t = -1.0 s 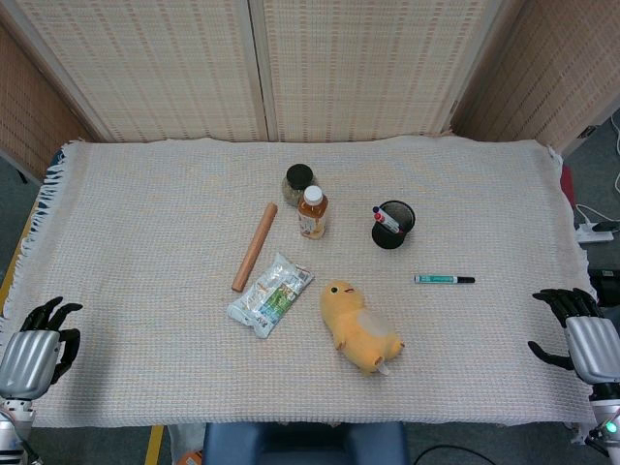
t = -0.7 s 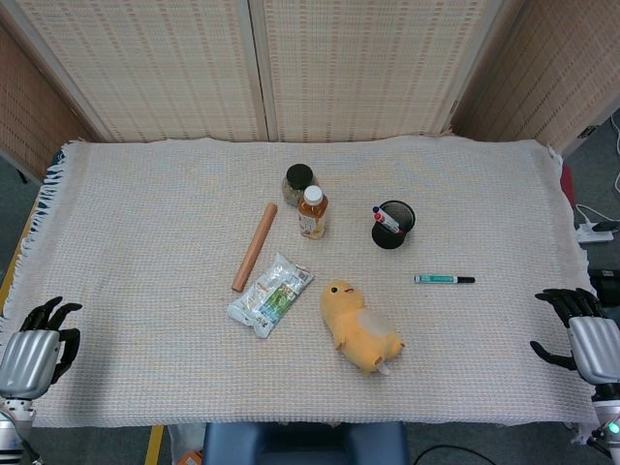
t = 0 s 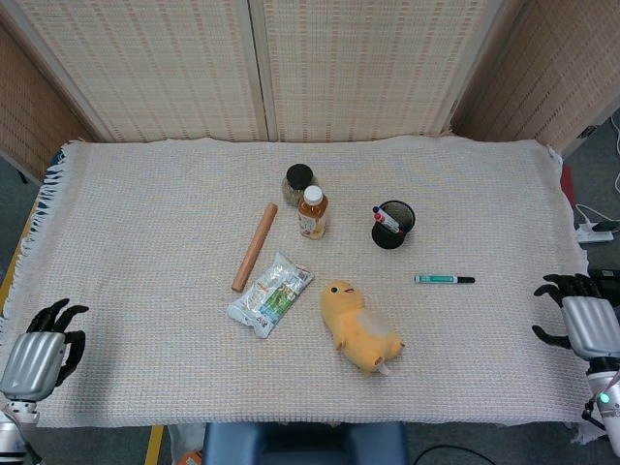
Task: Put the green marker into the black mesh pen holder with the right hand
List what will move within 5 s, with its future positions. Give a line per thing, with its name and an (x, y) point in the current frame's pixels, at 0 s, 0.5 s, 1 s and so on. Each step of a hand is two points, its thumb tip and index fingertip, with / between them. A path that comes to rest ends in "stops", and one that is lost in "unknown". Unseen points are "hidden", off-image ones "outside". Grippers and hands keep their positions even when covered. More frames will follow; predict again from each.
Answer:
green marker: (445, 279) (445, 279) (445, 279) (445, 279) (445, 279) (445, 279) (445, 279) (442, 279) (426, 272) (395, 242) (392, 220)
right robot hand: (533, 327)/(535, 294) (482, 297)/(478, 269) (446, 289)/(439, 264) (430, 286)/(424, 266) (420, 283)/(416, 270) (421, 284)/(418, 272) (422, 283)/(420, 274) (419, 283)/(418, 274) (404, 277)/(404, 266) (373, 249)/(376, 237) (376, 220)/(382, 205)

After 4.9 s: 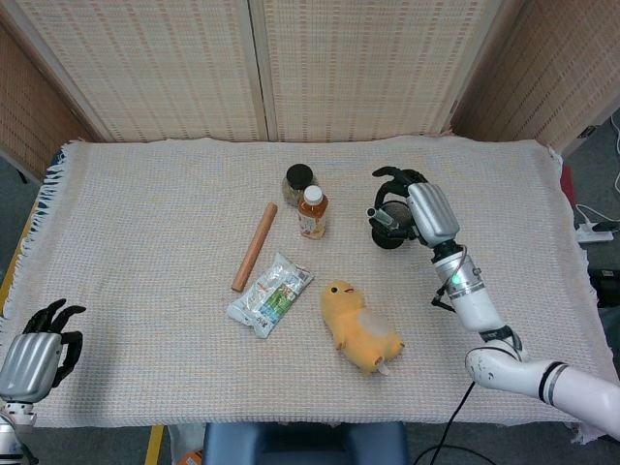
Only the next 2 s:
green marker: (388, 222) (408, 209) (396, 214) (391, 219) (390, 220)
right robot hand: (371, 221)/(377, 207) (400, 215)/(404, 196) (387, 214)/(392, 201) (382, 217)/(385, 200) (393, 229)/(391, 204)

